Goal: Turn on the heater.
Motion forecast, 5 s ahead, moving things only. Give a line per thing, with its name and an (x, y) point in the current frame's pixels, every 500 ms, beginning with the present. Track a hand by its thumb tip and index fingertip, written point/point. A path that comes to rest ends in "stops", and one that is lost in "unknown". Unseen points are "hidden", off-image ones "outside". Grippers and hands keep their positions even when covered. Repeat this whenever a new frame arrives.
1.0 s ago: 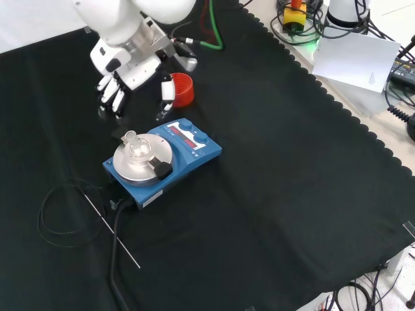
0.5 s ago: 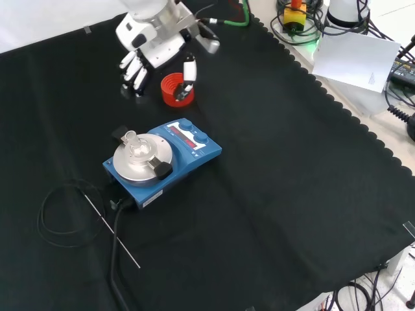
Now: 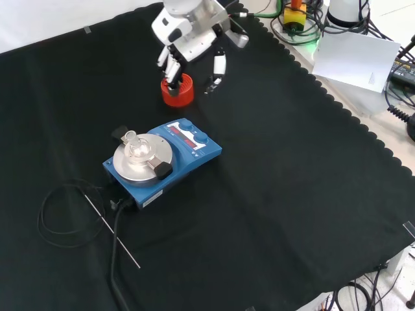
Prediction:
white five-fingered robot hand: (207, 92)/(174, 95) (222, 97)/(193, 103) (223, 103)/(197, 113) (224, 108)/(198, 122) (225, 112)/(198, 127) (224, 114)/(198, 130) (224, 116)/(198, 133) (224, 118)/(199, 135) (223, 119)/(197, 135) stops

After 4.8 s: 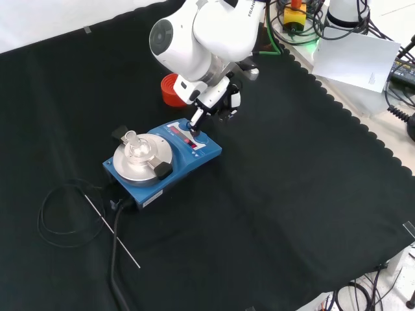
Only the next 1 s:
white five-fingered robot hand: (222, 119)/(195, 135) (223, 120)/(195, 136) (221, 111)/(193, 125)

